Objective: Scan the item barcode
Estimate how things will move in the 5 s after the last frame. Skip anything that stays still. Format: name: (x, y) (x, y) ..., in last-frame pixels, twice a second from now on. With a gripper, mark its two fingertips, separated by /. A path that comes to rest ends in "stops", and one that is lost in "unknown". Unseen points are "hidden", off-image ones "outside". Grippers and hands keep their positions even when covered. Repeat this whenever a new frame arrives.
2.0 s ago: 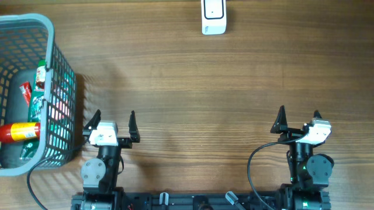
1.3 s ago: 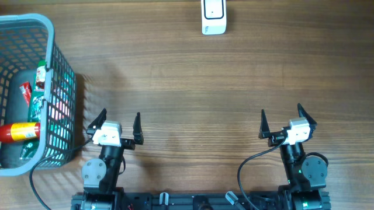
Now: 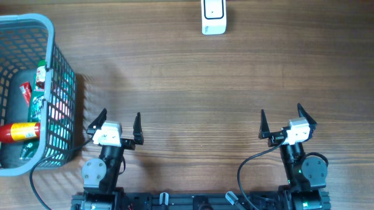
robot's left gripper: (107, 109)/(138, 113) (107, 109)/(138, 113) (107, 110)/(138, 113) (115, 111)/(144, 116) (110, 113)/(142, 120) (99, 99)/(134, 104) (98, 71)/(133, 75) outside/(25, 29) outside (19, 143)/(22, 114) (28, 140)/(29, 119)

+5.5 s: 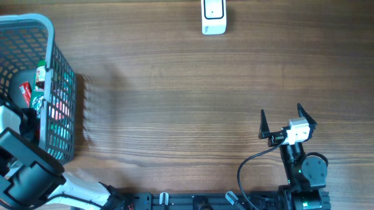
red sauce bottle with green nozzle: (22, 131) (22, 116) (68, 80) (117, 53) (175, 81) (193, 102) (193, 108) stops
robot's left gripper: (32, 138)/(32, 123) (9, 121)/(8, 108) outside (129, 57)/(138, 47) (172, 80)/(183, 75) (187, 104)/(201, 103) (181, 108)/(207, 108) (166, 82)/(197, 82) (85, 69)/(119, 52) (54, 73)/(83, 49) outside/(18, 43)

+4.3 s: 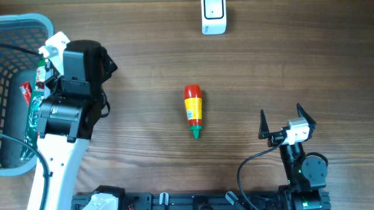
small jar with green lid: (43, 75) (43, 75) (43, 75) (43, 75) (43, 75) (43, 75) (40, 72) (10, 40) (57, 50) (124, 73) (180, 94)
robot's left gripper: (63, 75)/(94, 53) (15, 67)/(41, 38) outside/(12, 54) (13, 79)/(42, 67) (34, 83)/(61, 77) (39, 78)/(62, 74) (43, 80)/(61, 75) outside/(10, 40) (100, 44)/(118, 44) (165, 86)/(182, 87) (173, 97)/(189, 92)

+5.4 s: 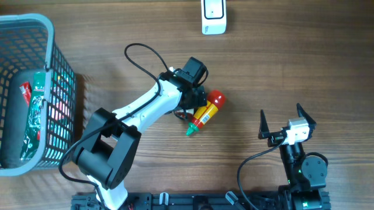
light teal packet: (57, 136) (57, 136) hidden (57, 136) (57, 136) (57, 136) (57, 136) (27, 99) (88, 43) (149, 66) (170, 85)
robot's left gripper: (173, 105)/(199, 100) (160, 74)/(191, 72) (66, 45)/(104, 32) outside/(2, 55) (38, 127)/(27, 97) (66, 148)/(56, 123) (64, 139)/(64, 139) outside (104, 41)/(105, 40) (157, 64)/(158, 64) (173, 83)/(177, 80)

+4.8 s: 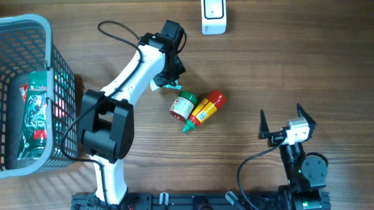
light teal packet: (166, 83) (175, 88) stops
small pink pack: (58, 108) (58, 108) (58, 108) (58, 108) (58, 108) (58, 108) (39, 91) (109, 59) (203, 57) (223, 75) (220, 82)
robot's left gripper: (171, 79)/(172, 78) (162, 79)/(179, 65) (49, 59)/(65, 22) (12, 121)/(4, 86) (55, 122)/(53, 96) (63, 119)/(64, 106) (27, 99)/(26, 85) (98, 58)/(105, 43) (212, 54)/(226, 46) (217, 77)/(231, 71) (195, 84)/(221, 75)

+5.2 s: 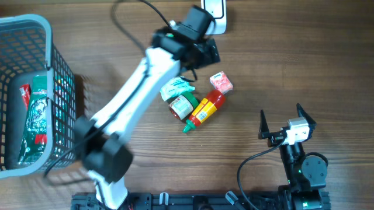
large green plastic pouch: (43, 119) (43, 119) (43, 119) (43, 119) (44, 120) (42, 117) (29, 108) (22, 110) (35, 125) (34, 123) (33, 121)
slim red sachet: (29, 102) (29, 102) (29, 102) (29, 102) (31, 104) (33, 106) hidden (50, 114) (61, 110) (60, 109) (58, 108)
robot's left gripper: (184, 66)/(213, 56) (99, 53)/(131, 34) (7, 121)/outside (41, 130)/(22, 112) (48, 127)/(36, 117) (49, 129)/(49, 129) (19, 124)/(19, 124) outside outside (29, 110)/(7, 87) (50, 117)/(33, 104)

